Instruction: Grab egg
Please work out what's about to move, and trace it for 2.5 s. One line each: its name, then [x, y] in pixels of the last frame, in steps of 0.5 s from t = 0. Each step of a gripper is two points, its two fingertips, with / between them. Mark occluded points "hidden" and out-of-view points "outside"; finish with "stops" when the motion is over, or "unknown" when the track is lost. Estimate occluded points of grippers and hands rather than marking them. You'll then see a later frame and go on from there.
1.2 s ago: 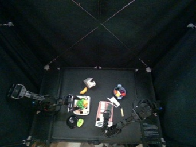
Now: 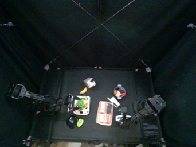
robot's right gripper: [121, 114]/[127, 115] [123, 111]/[130, 112] [121, 112]/[127, 109] [122, 114]/[126, 109] [120, 116]/[124, 111] [121, 113]/[125, 108]

